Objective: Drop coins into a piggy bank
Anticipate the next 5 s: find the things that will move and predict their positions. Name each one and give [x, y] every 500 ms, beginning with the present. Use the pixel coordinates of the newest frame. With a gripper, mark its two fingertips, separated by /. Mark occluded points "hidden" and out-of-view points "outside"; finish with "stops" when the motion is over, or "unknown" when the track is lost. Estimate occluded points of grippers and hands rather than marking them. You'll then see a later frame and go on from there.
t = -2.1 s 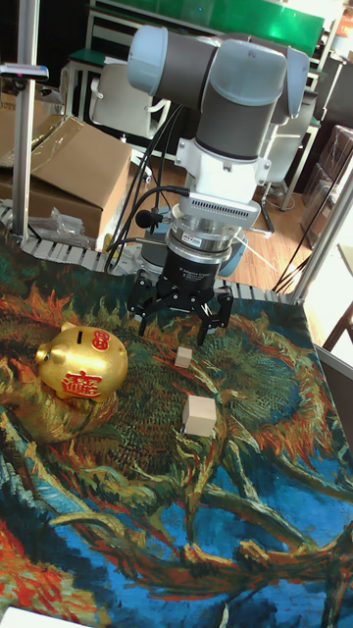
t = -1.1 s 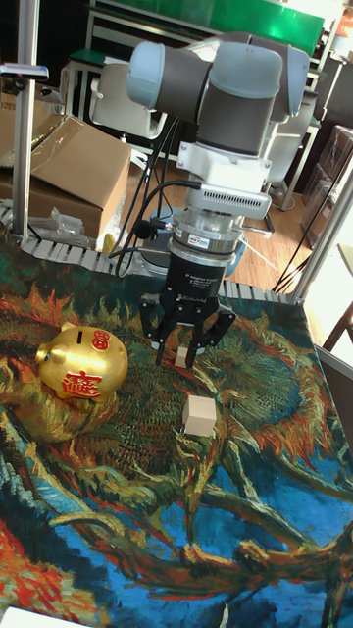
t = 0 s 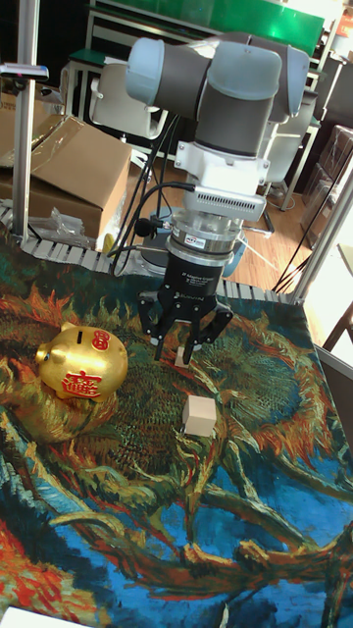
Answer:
black two-finger gripper: [157, 359]/[186, 363] [164, 361]/[188, 365] [171, 360]/[188, 362] [172, 360]/[198, 362] [171, 363]/[202, 366] [170, 378]/[201, 382] [163, 382]/[196, 387] [161, 390]/[193, 394] [162, 387]/[194, 391] [165, 393]/[196, 397] [171, 413]/[201, 417]

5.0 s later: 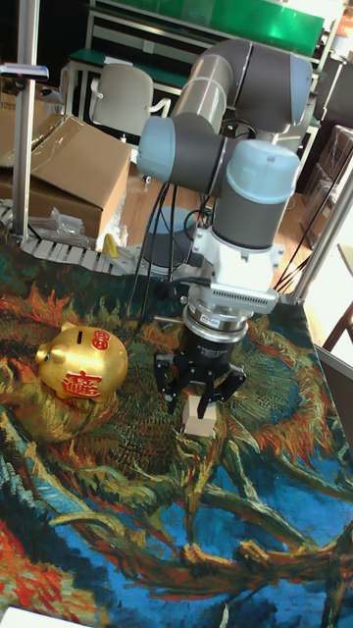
black two-finger gripper: [171, 413]/[201, 417] [173, 421]/[203, 425] [172, 433]/[201, 437] [172, 439]/[198, 444] [173, 437]/[198, 442] [174, 435]/[198, 440] [172, 431]/[196, 436] stops

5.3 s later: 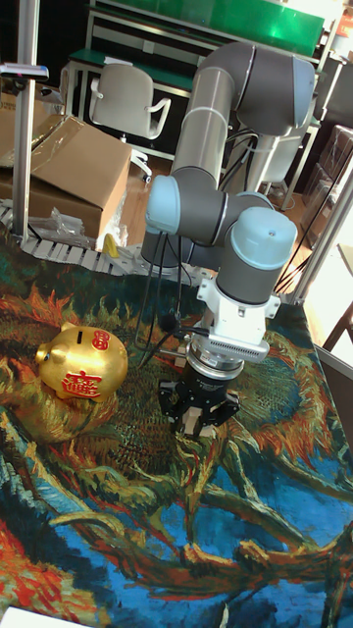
black two-finger gripper: [173, 431]/[196, 436] [171, 434]/[194, 439] [171, 435]/[194, 439] [171, 435]/[194, 440] [172, 436]/[194, 441] [173, 438]/[194, 442] stops

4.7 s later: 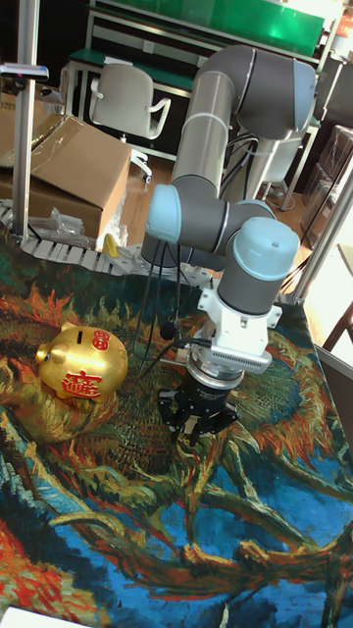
black two-finger gripper: [173, 440]/[193, 445] [173, 438]/[193, 443] [174, 436]/[192, 440] [173, 436]/[191, 440] [173, 435]/[190, 439] [172, 435]/[190, 439] [173, 436]/[190, 439] [174, 436]/[191, 439] [176, 436]/[191, 439] [175, 434]/[186, 436] [175, 432]/[180, 433]

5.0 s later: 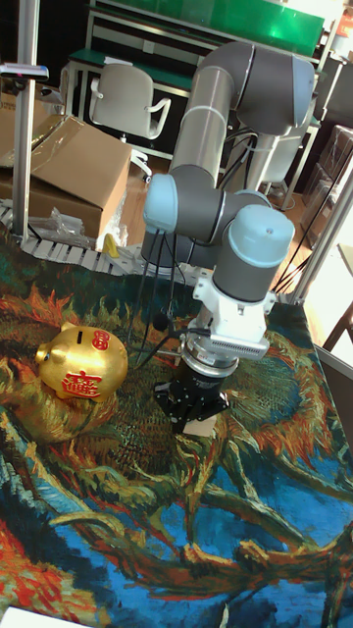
small silver coin: [178, 427] [173, 420] [167, 413] [159, 404] [150, 392] [140, 380] [136, 372] [136, 364] [136, 357] [134, 350] [126, 342]
black two-finger gripper: [175, 432]/[180, 433] [169, 424]/[175, 426] [164, 417]/[169, 418] [156, 407]/[161, 408] [146, 395]/[152, 396] [137, 383]/[142, 384] [133, 375]/[138, 376] [132, 367]/[138, 368] [133, 359]/[139, 360] [130, 352]/[136, 353] [123, 345]/[128, 346]

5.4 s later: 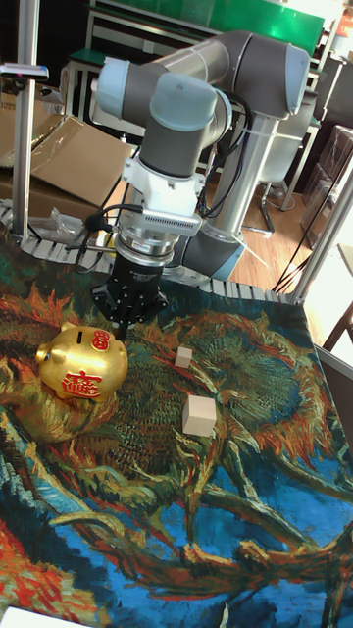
small silver coin: [120, 337] [113, 333] [106, 328] [104, 327] [105, 330] [101, 331] [92, 331] [83, 332] [80, 333] [81, 335] [82, 337]
black two-finger gripper: [117, 339]/[122, 340] [110, 335]/[116, 336] [102, 330]/[108, 331] [100, 329]/[106, 330] [102, 331]/[108, 332] [98, 332]/[103, 333] [89, 333]/[95, 333] [81, 333]/[86, 334] [78, 334]/[83, 335] [79, 337]/[84, 337] [79, 339]/[85, 340]

